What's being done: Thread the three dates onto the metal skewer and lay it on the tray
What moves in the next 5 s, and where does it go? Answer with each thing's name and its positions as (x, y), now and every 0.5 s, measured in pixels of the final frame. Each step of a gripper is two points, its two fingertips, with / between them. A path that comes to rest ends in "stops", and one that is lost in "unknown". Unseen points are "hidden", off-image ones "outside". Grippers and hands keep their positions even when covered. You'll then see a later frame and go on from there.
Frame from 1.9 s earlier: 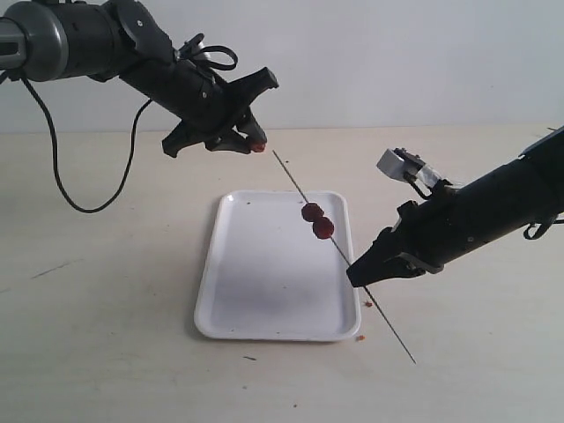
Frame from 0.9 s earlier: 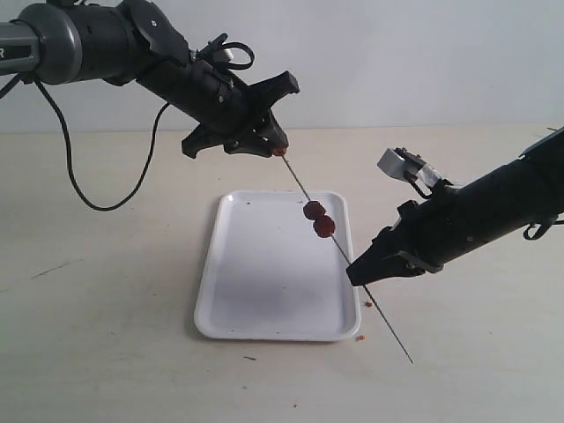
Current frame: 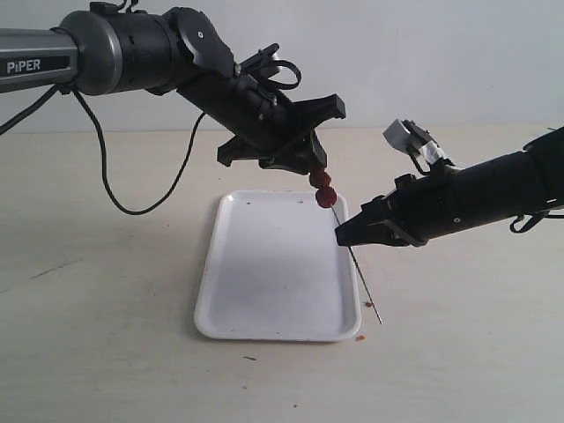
thin metal skewer: (343, 229) (341, 226) (308, 228) (275, 230) (267, 249) (276, 278) (272, 274) (269, 281) (266, 275) (262, 273) (258, 274)
dark red date: (315, 164) (316, 162) (294, 170) (272, 178) (270, 198) (282, 226) (275, 223) (273, 232) (271, 230) (269, 229) (265, 229)
dark red date: (320, 180) (320, 178) (296, 185) (271, 192) hidden hidden hidden hidden hidden hidden hidden
dark red date: (326, 197) (328, 197) (300, 204) (273, 212) hidden hidden hidden (269, 266) (267, 263) (266, 263) hidden
robot's left gripper: (308, 170)/(329, 162) (283, 151)/(328, 138) (230, 88)/(231, 88) (86, 43)/(87, 43) outside outside outside outside outside stops
robot's right gripper: (335, 237)/(336, 237) (335, 234)/(335, 234) (326, 239)/(326, 240) (262, 255)/(263, 256) (248, 259)/(250, 260) (266, 291)/(268, 291) (261, 281)/(263, 282) (264, 292)/(268, 294) (253, 281)/(285, 289) (250, 281)/(293, 290) (250, 280)/(305, 285)

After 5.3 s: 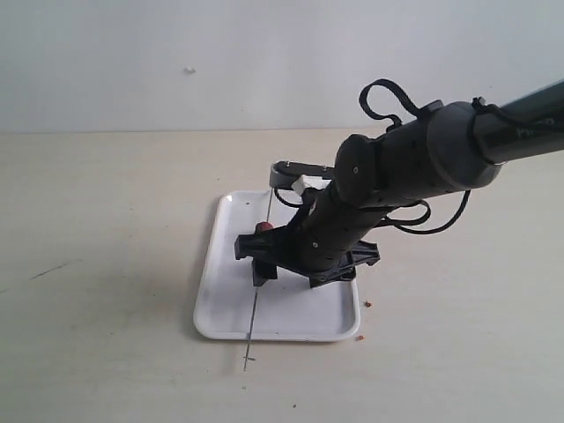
robot's right gripper: (253, 279)/(307, 281) (295, 166)/(296, 166) (440, 75)/(441, 75) (522, 20)/(523, 20) outside outside outside outside stops

